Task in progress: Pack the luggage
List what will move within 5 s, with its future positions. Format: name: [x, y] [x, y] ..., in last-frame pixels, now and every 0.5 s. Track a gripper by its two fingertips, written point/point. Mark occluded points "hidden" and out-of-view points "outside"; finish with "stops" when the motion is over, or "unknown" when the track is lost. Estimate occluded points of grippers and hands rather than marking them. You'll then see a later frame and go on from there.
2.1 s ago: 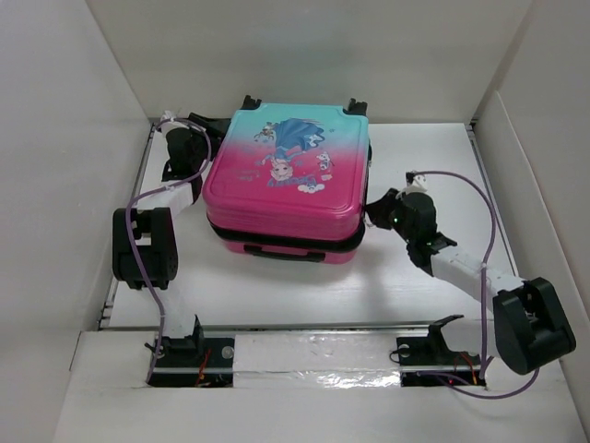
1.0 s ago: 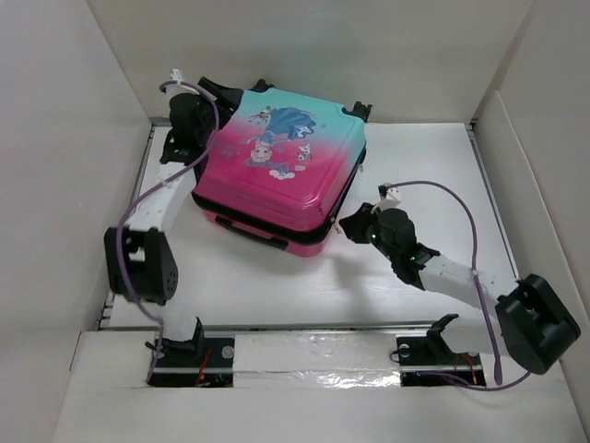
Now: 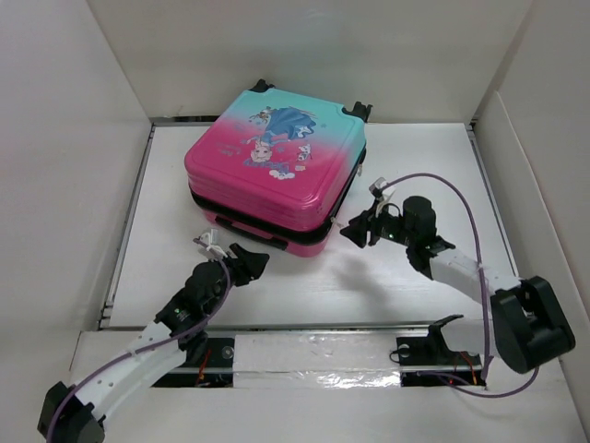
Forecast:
pink and teal suitcase: [278, 171] [278, 171] [278, 171] [279, 171] [278, 173] [276, 177] [276, 183] [291, 186] [317, 185] [312, 185] [317, 182]
robot's left gripper: [253, 259]/[266, 255] [253, 251]/[270, 245] [272, 243]/[284, 241] [285, 238]/[298, 237] [290, 251]/[307, 249] [221, 177]/[236, 165] [160, 169]/[169, 150] [191, 205]/[196, 188] [226, 213]/[232, 199] [229, 223]/[239, 208] [232, 227]/[242, 214]
robot's right gripper: [339, 231]/[347, 222] [329, 231]/[335, 220] [331, 228]/[332, 227] [325, 244]/[327, 243] [302, 252]/[304, 251] [300, 262]/[302, 261] [307, 268]/[309, 267] [307, 273]/[309, 272] [281, 264]/[282, 264] [266, 248]/[266, 247] [282, 256]/[282, 256]

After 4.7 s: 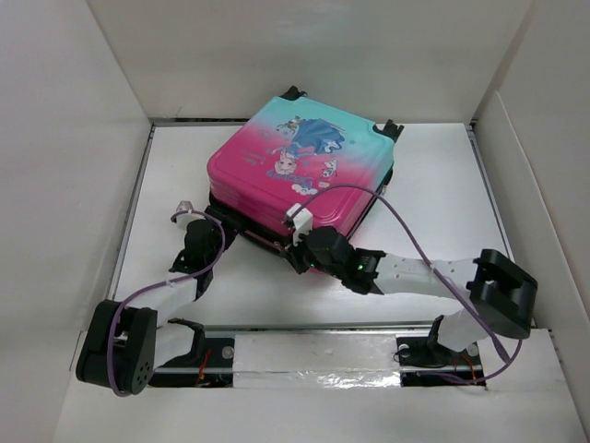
pink and teal suitcase: [302, 184] [331, 181] [353, 185] [360, 191] [355, 188] [329, 180] [318, 187] [306, 194] [301, 196] [295, 197] [287, 202]
robot's left gripper: [232, 227]/[241, 215] [244, 227]/[254, 215] [295, 248]/[316, 236] [247, 207]/[266, 195] [247, 195]/[262, 178] [238, 215]/[250, 197] [231, 238]/[249, 222] [190, 129]/[202, 104] [213, 142]/[224, 119] [227, 136]/[233, 114] [227, 128]/[228, 114]
robot's right gripper: [279, 253]/[279, 253] [281, 262]/[281, 262] [330, 234]/[345, 223] [448, 176]/[449, 176] [438, 193]/[456, 205] [392, 161]/[408, 166] [373, 154]/[390, 157] [368, 163]/[387, 168] [380, 169]/[397, 170] [370, 201]/[394, 195] [360, 228]/[384, 217]

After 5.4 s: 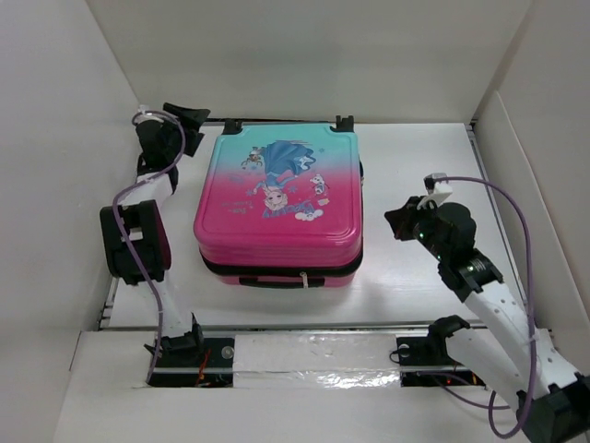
pink and teal suitcase: [281, 206] [283, 206] [294, 202] [306, 196] [308, 196] stops
robot's left gripper: [201, 133]/[207, 111] [185, 196]/[186, 194] [218, 228]/[219, 227] [220, 247]/[237, 230] [196, 167]/[213, 144] [202, 153]/[218, 128] [222, 153]/[230, 129] [225, 148]/[227, 129] [220, 123]/[220, 103] [212, 133]/[220, 108] [227, 140]/[234, 117]
robot's right gripper: [386, 213]/[386, 213] [375, 217]/[377, 217] [362, 183]/[364, 183] [366, 159]/[378, 162] [396, 132]/[417, 134] [396, 199]/[420, 195] [390, 211]/[414, 204] [386, 217]/[408, 207] [381, 222]/[403, 210] stops

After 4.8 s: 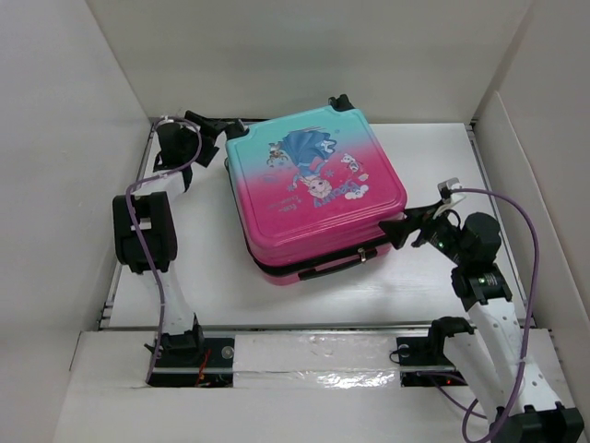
robot's left gripper: [218, 147]/[227, 123] [235, 132]/[238, 112] [238, 123]/[236, 110] [229, 107]/[228, 94] [225, 115]/[225, 101] [223, 142]/[223, 128] [224, 136]/[225, 122] [224, 134]/[225, 120] [226, 134]/[227, 120] [226, 134]/[226, 120] [205, 154]/[210, 132]
robot's right gripper: [378, 222]/[401, 211] [373, 223]/[396, 211] [376, 224]/[398, 207] [381, 217]/[406, 202] [390, 214]/[400, 207] [370, 255]/[373, 253] [352, 261]/[365, 255] [352, 251]/[365, 247] [354, 253]/[364, 250] [357, 251]/[359, 250] [363, 245]/[363, 245]

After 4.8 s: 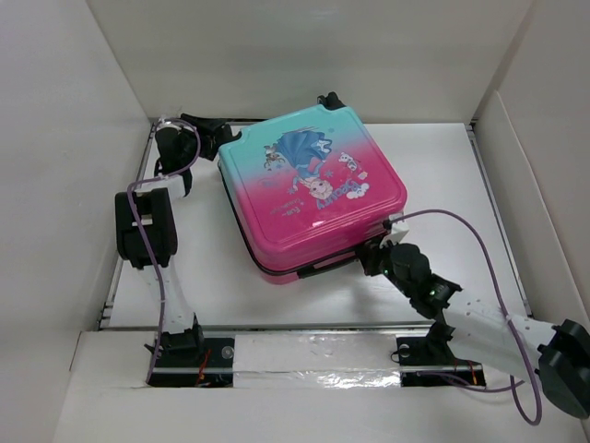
pink and teal suitcase: [310, 191] [313, 187] [313, 191] [322, 188] [334, 186] [340, 190] [340, 191] [340, 191] [340, 191] [341, 191] [335, 193]
robot's left gripper: [221, 138]/[223, 120] [199, 176]/[202, 168] [230, 239]/[231, 238] [272, 257]/[273, 256] [290, 257]/[293, 256] [232, 165]/[244, 144] [237, 138]/[252, 117] [223, 146]/[243, 127] [235, 150]/[252, 133] [249, 145]/[263, 124] [237, 146]/[242, 135]
robot's right gripper: [358, 248]/[358, 248] [389, 229]/[389, 229] [378, 241]/[378, 241] [343, 260]/[343, 260] [302, 275]/[302, 275] [314, 281]/[314, 281] [310, 283]/[310, 283] [310, 284]/[310, 284] [309, 284]/[309, 284] [306, 283]/[306, 283] [315, 284]/[315, 284]

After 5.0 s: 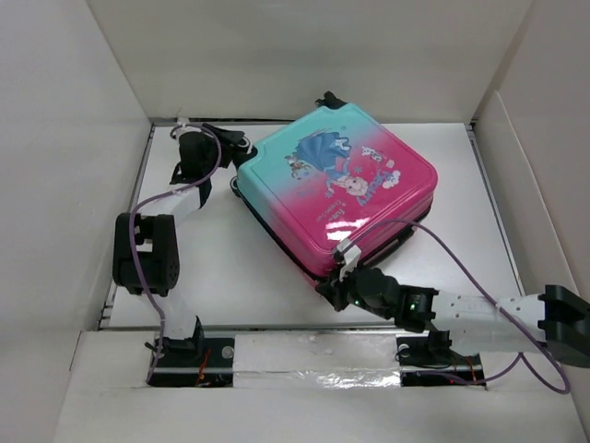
pink and teal suitcase: [335, 193] [354, 176] [359, 176] [364, 179] [344, 168] [340, 174] stops
robot's left gripper: [236, 146]/[242, 135] [247, 185]/[252, 175] [277, 203]/[283, 195] [294, 219]/[300, 213] [340, 226]/[347, 221] [352, 243]/[359, 240] [250, 189]/[269, 176] [205, 190]/[228, 177] [216, 166]/[246, 168] [228, 161]/[253, 168] [238, 164]/[253, 168]
robot's right gripper: [315, 284]/[315, 284] [359, 247]/[359, 247] [308, 249]/[308, 249] [328, 257]/[328, 257] [341, 246]/[341, 246] [327, 257]/[327, 257] stops

